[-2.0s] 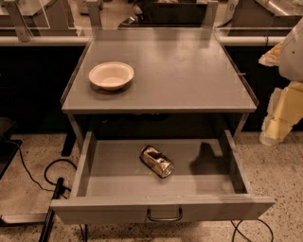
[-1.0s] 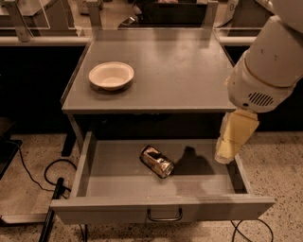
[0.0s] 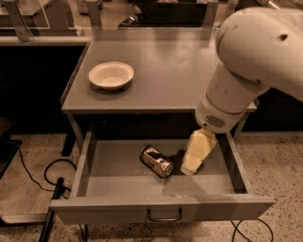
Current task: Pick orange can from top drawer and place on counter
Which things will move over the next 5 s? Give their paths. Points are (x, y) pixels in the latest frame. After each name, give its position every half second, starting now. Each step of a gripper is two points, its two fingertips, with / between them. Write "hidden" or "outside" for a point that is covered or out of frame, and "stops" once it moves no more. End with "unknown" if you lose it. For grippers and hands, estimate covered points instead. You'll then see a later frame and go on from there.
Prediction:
robot gripper with yellow fingers: (187, 172)/(201, 113) (176, 173)/(192, 117) (177, 174)/(194, 119) (160, 179)/(182, 130) (149, 177)/(173, 134) (149, 177)/(174, 137) (150, 177)/(175, 140) (147, 177)/(172, 141) (140, 179)/(167, 146) (139, 181)/(165, 148) (143, 178)/(162, 151)

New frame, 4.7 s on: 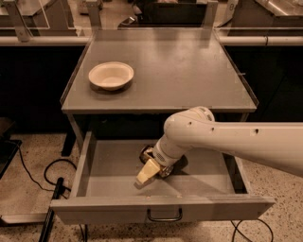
orange can: (157, 162) (155, 162) (154, 163) (156, 163) (161, 158) (176, 150) (188, 131) (194, 112) (194, 102) (192, 94) (188, 90)
robot gripper with yellow fingers: (139, 182)/(164, 149) (145, 177)/(161, 153) (148, 173)/(160, 156) (152, 171)/(162, 156) (157, 167)/(168, 152) (170, 160)/(182, 143) (182, 143)/(194, 124) (188, 125)/(200, 105) (187, 114)/(199, 94) (186, 105)/(197, 86) (182, 99)/(193, 82)

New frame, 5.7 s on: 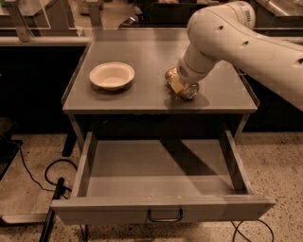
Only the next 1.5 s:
robot gripper with yellow fingers: (176, 91)/(187, 76) (174, 93)/(187, 75) (171, 95)/(187, 74) (169, 96)/(187, 73)

